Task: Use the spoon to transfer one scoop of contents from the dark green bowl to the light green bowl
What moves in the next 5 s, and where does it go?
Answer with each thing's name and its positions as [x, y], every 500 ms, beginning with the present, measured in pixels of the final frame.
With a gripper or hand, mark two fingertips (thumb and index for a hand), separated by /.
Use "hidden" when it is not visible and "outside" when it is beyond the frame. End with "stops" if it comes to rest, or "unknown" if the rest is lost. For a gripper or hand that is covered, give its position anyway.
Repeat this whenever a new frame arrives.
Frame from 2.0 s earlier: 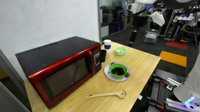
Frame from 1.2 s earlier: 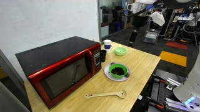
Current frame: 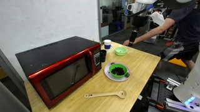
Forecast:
light green bowl: [121, 51] [124, 58] stops
human hand on the left: [126, 45]/[123, 45] [129, 54]/[128, 54] [162, 19]/[162, 21] outside outside outside outside outside outside outside outside
gripper: [132, 39]/[130, 45] [132, 39]/[130, 45] [132, 39]/[130, 45] [132, 39]/[130, 45] [132, 39]/[130, 45] [132, 39]/[130, 45] [132, 39]/[130, 45] [132, 39]/[130, 45] [132, 39]/[130, 45] [122, 47]/[121, 54] [115, 63]/[117, 72]

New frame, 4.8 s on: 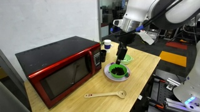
gripper: [117, 55]/[117, 63] [112, 74]/[116, 86] [108, 85]/[112, 97] [107, 84]/[111, 95] [108, 84]/[113, 95] [110, 86]/[114, 97] [111, 87]/[114, 99] [111, 88]/[112, 100] [110, 89]/[111, 100] [108, 89]/[109, 101] [108, 92]/[108, 101]

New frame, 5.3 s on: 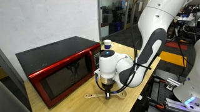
wooden spoon: [107, 95] [106, 91] [106, 80] [114, 65] [123, 53] [128, 48] [130, 47] [131, 47] [130, 48] [129, 48] [126, 49]
gripper: [107, 94]/[107, 99] [107, 91]/[107, 93] [106, 80]/[106, 82] [114, 65]/[114, 68] [121, 51]/[120, 53] [127, 46]/[125, 47] [130, 45]/[128, 47] [131, 46]/[128, 48] [129, 47]/[127, 48] [129, 47]/[127, 48] [127, 46]/[125, 47]

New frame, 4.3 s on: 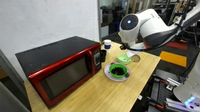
wooden spoon: [129, 48] [127, 49] [124, 49] [122, 50] [120, 52] [118, 54] [116, 56] [116, 57] [114, 58] [111, 56] [112, 56]
gripper: [129, 47]/[127, 48] [129, 46]/[126, 48] [126, 47]/[123, 48] [123, 50]/[120, 51] [120, 53]/[117, 53] [118, 54]/[116, 54] [116, 55]/[114, 56] [116, 57]/[113, 58] [114, 56]/[112, 56] [110, 53]/[107, 54] [110, 53]/[107, 53]

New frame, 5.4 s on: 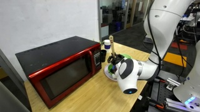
wooden spoon: [115, 57] [115, 57] [115, 59] [115, 61] [114, 62] [115, 62] [116, 62] [118, 62] [119, 62] [120, 62] [121, 62]
gripper: [114, 54]/[112, 55] [114, 54]/[112, 55] [114, 57]/[112, 57] [114, 60]/[112, 61] [114, 61]/[111, 62] [114, 63]/[112, 64] [115, 64]/[113, 64] [117, 64]/[114, 64] [120, 63]/[117, 63] [122, 61]/[120, 61] [123, 61]/[121, 61]

